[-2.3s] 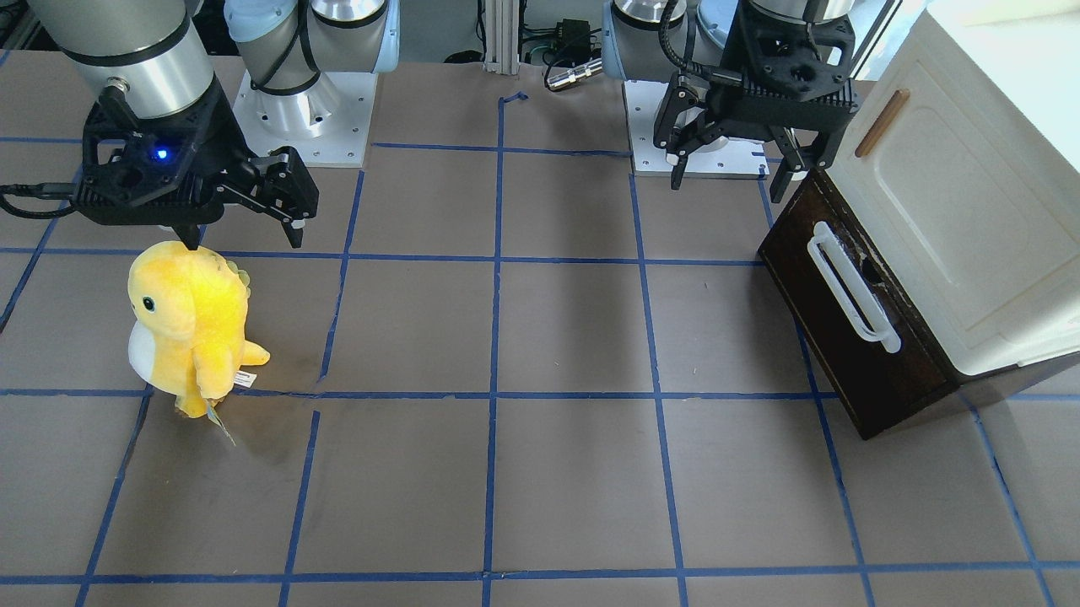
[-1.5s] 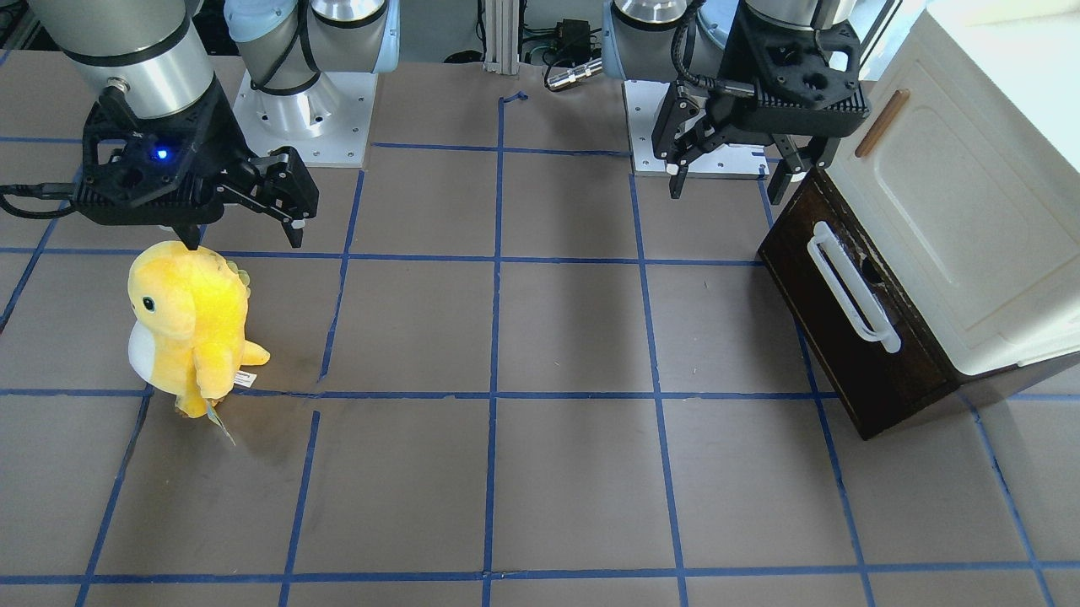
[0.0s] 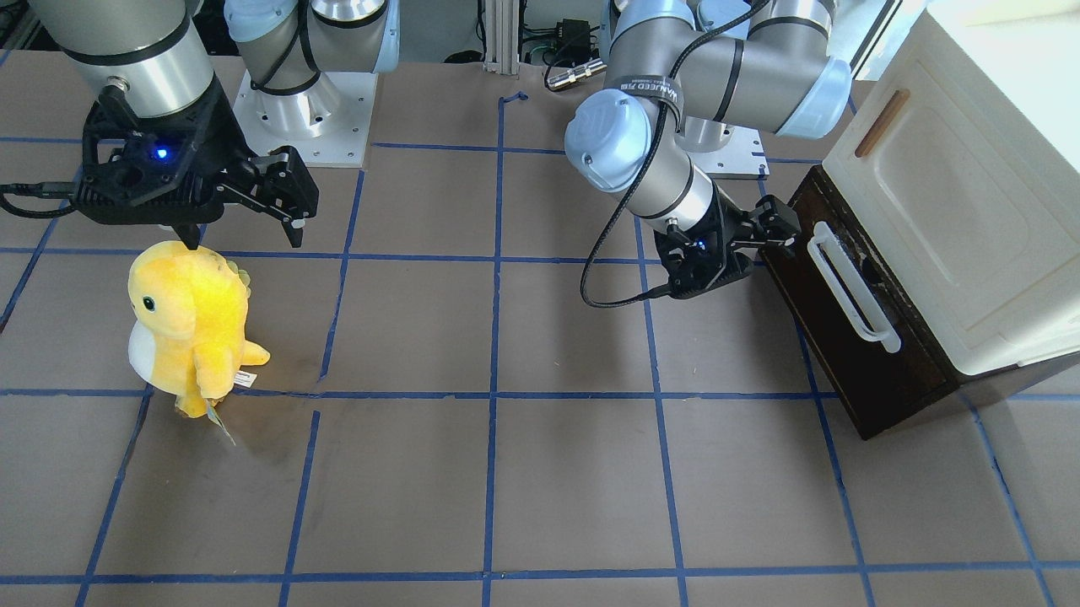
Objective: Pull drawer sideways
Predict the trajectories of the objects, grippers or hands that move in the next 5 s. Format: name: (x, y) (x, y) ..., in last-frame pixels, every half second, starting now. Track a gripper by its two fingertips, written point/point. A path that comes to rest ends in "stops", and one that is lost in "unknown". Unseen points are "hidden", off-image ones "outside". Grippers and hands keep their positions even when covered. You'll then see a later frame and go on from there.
robot's left gripper: (786, 252)/(721, 278) (828, 267)/(769, 291) (851, 275)/(797, 295) (863, 283)/(814, 300) (877, 285)/(827, 302) (875, 289)/(829, 303) (872, 291)/(833, 303) (867, 293)/(838, 302) (864, 294)/(840, 301) stops

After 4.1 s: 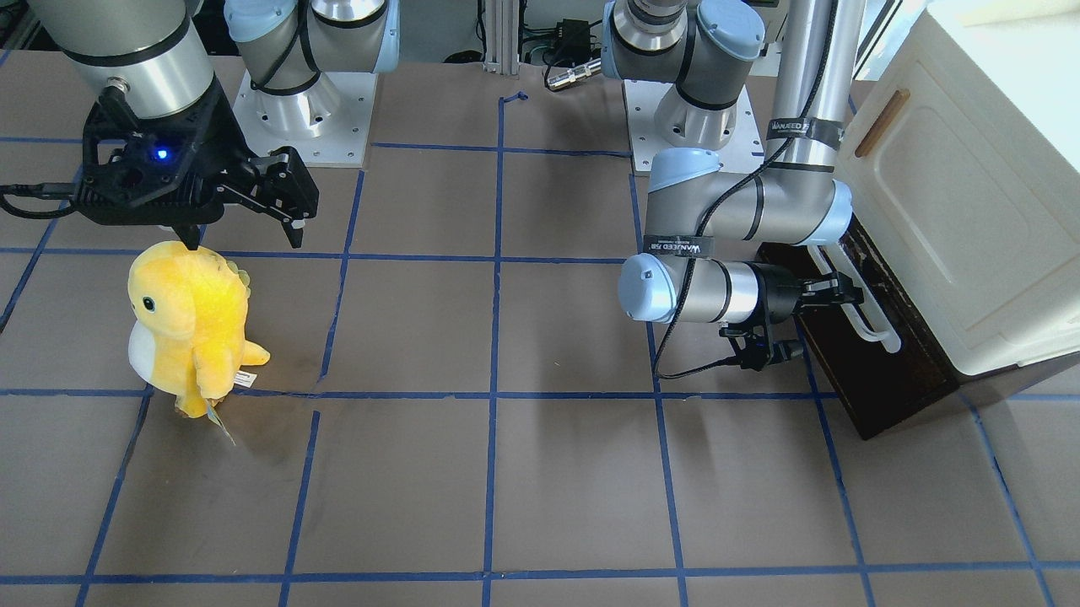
dark wooden drawer with white handle: (879, 298) (878, 298) (876, 298) (871, 299) (861, 300) (852, 301) (846, 302) stops
robot's left gripper: (862, 295)/(841, 301) (860, 296)/(844, 301) (859, 298)/(843, 302) (851, 299)/(835, 304) (836, 302)/(821, 306) (812, 305)/(796, 309) (792, 308)/(777, 312) (781, 310)/(766, 314) (784, 310)/(763, 315) (797, 310)/(768, 317) (804, 309)/(778, 315)

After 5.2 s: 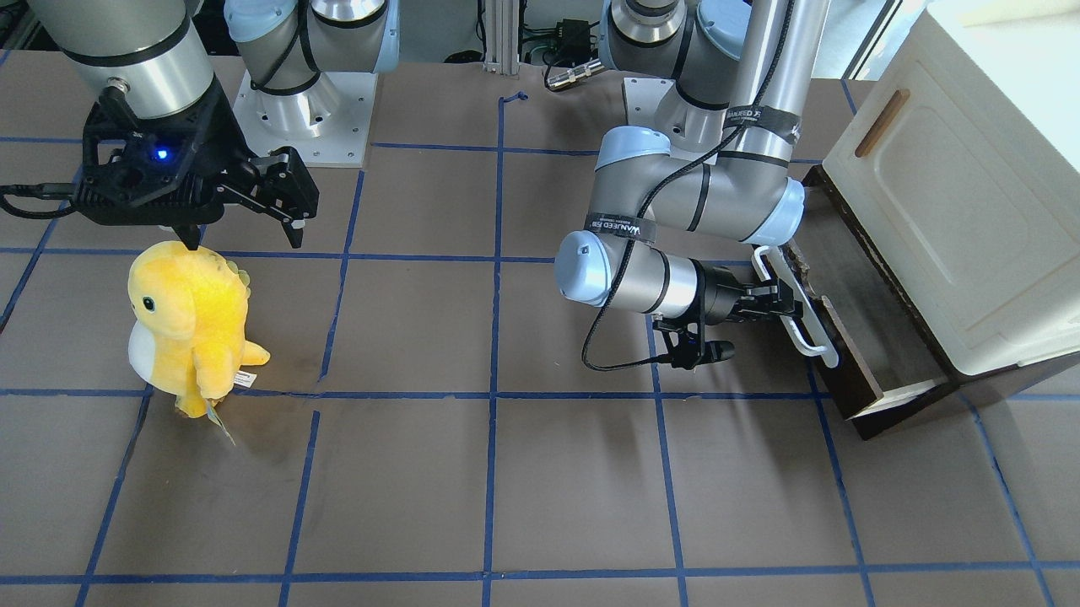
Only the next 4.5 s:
robot's left gripper: (802, 309)/(780, 315) (798, 311)/(782, 314) (787, 311)/(771, 315) (779, 310)/(762, 314) (725, 308)/(696, 313) (651, 280)/(582, 280) (687, 224)/(602, 217) (753, 196)/(668, 189) (765, 205)/(678, 199) (764, 209)/(677, 202)

